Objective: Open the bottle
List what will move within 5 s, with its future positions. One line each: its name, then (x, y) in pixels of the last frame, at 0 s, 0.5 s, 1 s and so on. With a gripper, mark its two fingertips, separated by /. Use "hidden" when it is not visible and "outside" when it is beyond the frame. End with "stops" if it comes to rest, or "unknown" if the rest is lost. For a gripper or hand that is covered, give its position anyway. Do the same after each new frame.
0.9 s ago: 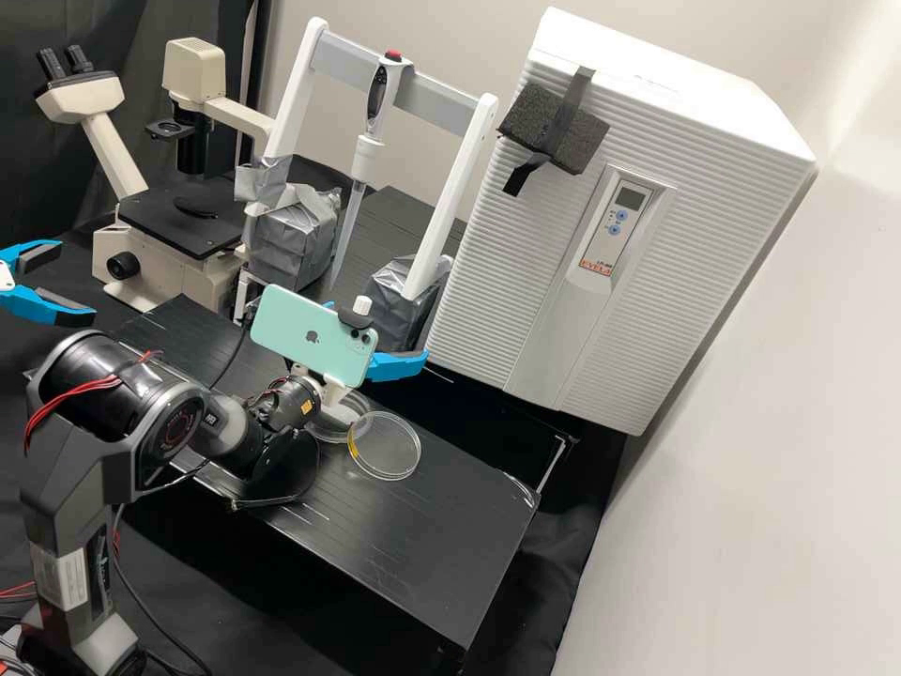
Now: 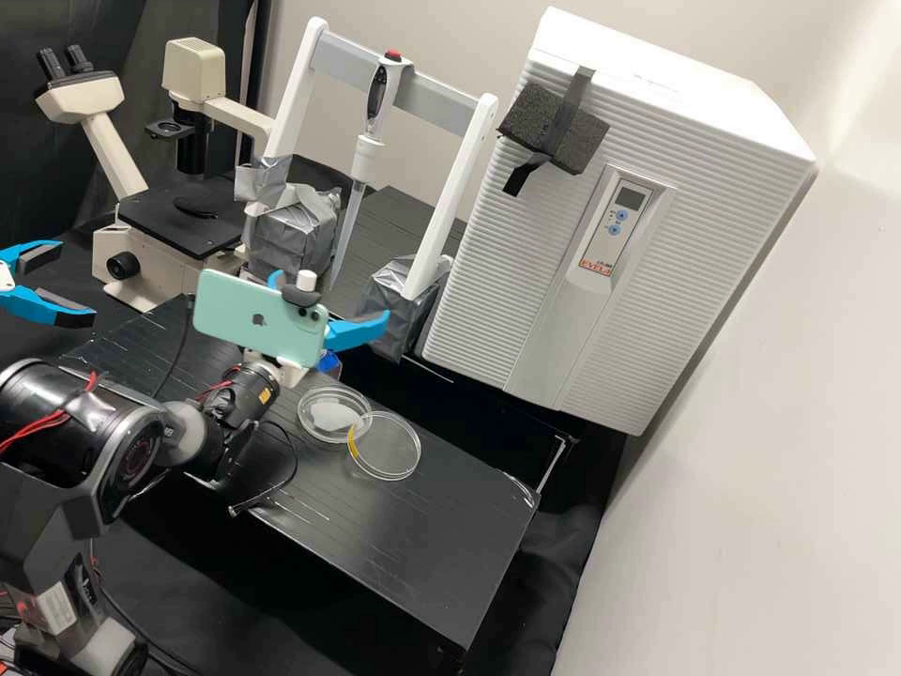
robot's right gripper: (392, 322)/(278, 273) (371, 325)/(260, 290) (339, 315)/(309, 305) (342, 320)/(312, 311) (339, 315)/(309, 305) (371, 332)/(262, 299) (371, 332)/(261, 299) (336, 316)/(305, 306) stops

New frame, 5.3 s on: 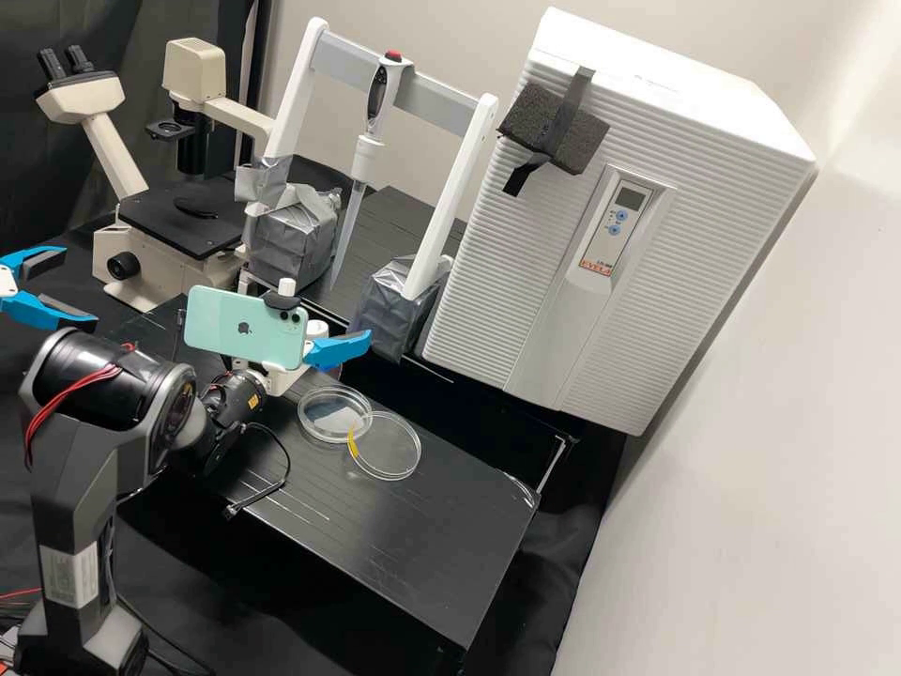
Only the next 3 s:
robot's right gripper: (335, 317)/(305, 308) (335, 321)/(305, 312) (335, 321)/(305, 312) (335, 321)/(305, 312) (338, 309)/(307, 299) (322, 322)/(288, 309) (287, 338)/(253, 327)

